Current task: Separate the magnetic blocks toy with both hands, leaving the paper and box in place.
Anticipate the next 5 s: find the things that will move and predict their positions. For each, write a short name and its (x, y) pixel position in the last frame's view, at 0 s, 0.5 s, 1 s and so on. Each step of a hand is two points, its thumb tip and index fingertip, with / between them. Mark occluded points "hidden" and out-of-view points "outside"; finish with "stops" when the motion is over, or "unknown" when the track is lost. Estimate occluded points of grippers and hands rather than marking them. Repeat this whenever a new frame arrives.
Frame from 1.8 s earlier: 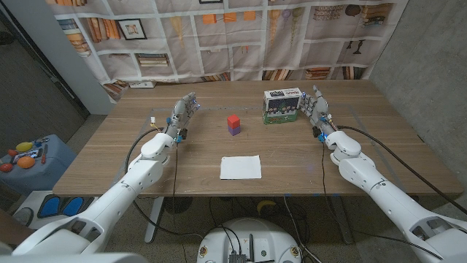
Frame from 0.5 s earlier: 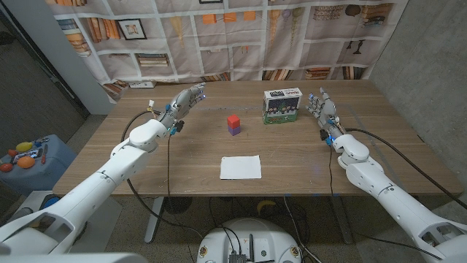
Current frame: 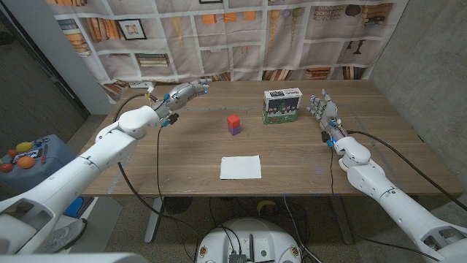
left robot hand: (206, 91)/(210, 80) (212, 92)/(217, 83) (216, 97)/(222, 88) (218, 103)/(224, 90) (219, 107)/(229, 94) (219, 111)/(233, 98) (220, 116)/(237, 103) (221, 121)/(240, 107) (223, 123)/(242, 110) (225, 124)/(242, 113) (227, 125)/(243, 116)

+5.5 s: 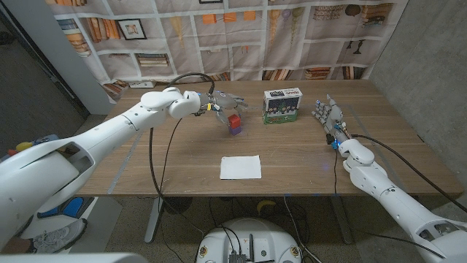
red cube block: (234, 121) (235, 121) (234, 120) (233, 118) (232, 116) (233, 114) (234, 112) (235, 110) (236, 108) (239, 104) (239, 103)
purple cube block: (235, 129) (236, 129) (235, 128) (234, 127) (234, 124) (236, 121) (238, 119) (241, 116) (244, 113) (247, 109) (249, 107)
left robot hand: (228, 125)/(243, 118) (230, 125)/(240, 116) (230, 126)/(239, 115) (229, 124)/(237, 113) (228, 121)/(236, 110) (229, 119)/(236, 108) (231, 117)/(236, 105) (232, 115)/(236, 102) (235, 113)/(236, 99) (239, 111)/(237, 97) (240, 110)/(236, 95)
right robot hand: (312, 113)/(317, 102) (312, 112)/(317, 101) (313, 112)/(318, 101) (314, 112)/(319, 101) (314, 111)/(319, 100) (314, 110)/(319, 98) (313, 109)/(317, 97) (313, 108)/(316, 95) (311, 107)/(314, 95) (310, 106)/(310, 94) (306, 109)/(304, 96)

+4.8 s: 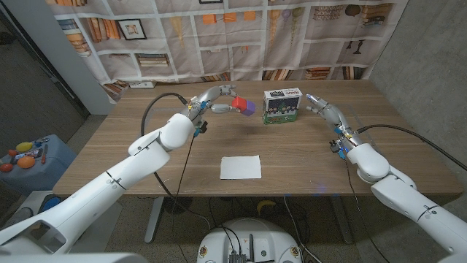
red cube block: (239, 103) (241, 102) (244, 102) (246, 104) (249, 105) (253, 106) (257, 108) (261, 109) (262, 109) stops
purple cube block: (248, 108) (251, 105) (254, 105) (258, 105) (261, 106) (264, 107) (269, 109) (273, 109) (275, 109) stops
left robot hand: (239, 110)/(236, 96) (242, 108)/(237, 95) (244, 108)/(239, 96) (247, 109)/(242, 98) (250, 110)/(245, 99) (253, 111)/(248, 101) (258, 113)/(252, 102) (261, 113)/(256, 103) (263, 114)/(258, 103) stops
right robot hand: (307, 108)/(306, 96) (303, 109)/(302, 97) (298, 110)/(298, 98) (293, 111)/(296, 97) (289, 114)/(290, 98) (285, 116)/(285, 99) (281, 118)/(281, 100) (278, 118)/(279, 101) (276, 117)/(279, 100) stops

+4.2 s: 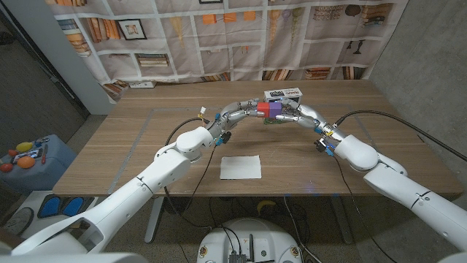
red cube block: (263, 110) (264, 110) (265, 111) (266, 111) (266, 111) (267, 112) (267, 112) (266, 112) (262, 111) (256, 111) (249, 112)
purple cube block: (275, 110) (276, 110) (277, 111) (278, 111) (279, 111) (279, 112) (280, 112) (280, 111) (282, 110) (286, 111) (289, 113)
left robot hand: (263, 114)/(258, 104) (264, 114)/(259, 104) (266, 114)/(260, 105) (266, 115)/(261, 105) (267, 115)/(262, 105) (267, 115)/(263, 106) (268, 115)/(263, 106) (266, 115)/(261, 106) (263, 115)/(258, 105) (257, 115)/(252, 104) (249, 117)/(245, 106)
right robot hand: (276, 117)/(280, 100) (275, 116)/(280, 101) (275, 115)/(280, 102) (275, 115)/(280, 103) (275, 114)/(281, 103) (276, 114)/(282, 104) (277, 113)/(283, 104) (277, 112)/(284, 103) (279, 111)/(286, 103) (283, 113)/(291, 104) (286, 115)/(294, 106)

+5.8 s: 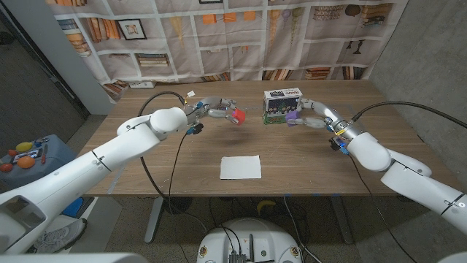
red cube block: (238, 117) (232, 121) (228, 123) (226, 125) (224, 126) (224, 129) (224, 131) (223, 134) (223, 136) (221, 139) (220, 142)
purple cube block: (292, 118) (294, 123) (297, 127) (298, 130) (298, 133) (298, 136) (298, 139) (298, 142) stops
left robot hand: (236, 122)/(236, 108) (231, 126)/(231, 112) (226, 129)/(228, 114) (224, 131)/(226, 117) (223, 132)/(225, 118) (222, 134)/(225, 121) (222, 137)/(225, 123) (222, 139)/(225, 126) (221, 142)/(224, 128) (220, 145)/(223, 131) (219, 147)/(221, 133)
right robot hand: (287, 121)/(298, 110) (289, 127)/(298, 114) (292, 131)/(300, 118) (294, 134)/(300, 121) (294, 138)/(300, 124) (294, 141)/(300, 127) (294, 145)/(299, 130) (295, 148)/(299, 133) (294, 150)/(298, 135) stops

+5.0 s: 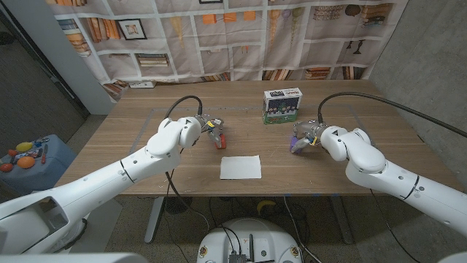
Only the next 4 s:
left robot hand: (219, 147)/(221, 133) (218, 149)/(221, 134) (219, 151)/(223, 134) (220, 148)/(222, 131) (221, 139)/(220, 123) (223, 130)/(217, 115) (222, 121)/(214, 108) (219, 114)/(209, 105) (216, 110)/(207, 103)
right robot hand: (292, 151)/(296, 135) (290, 152)/(295, 134) (289, 152)/(294, 132) (288, 149)/(293, 131) (288, 141)/(294, 126) (289, 132)/(295, 120) (290, 123)/(296, 114) (296, 113)/(299, 108) (300, 107)/(303, 104)

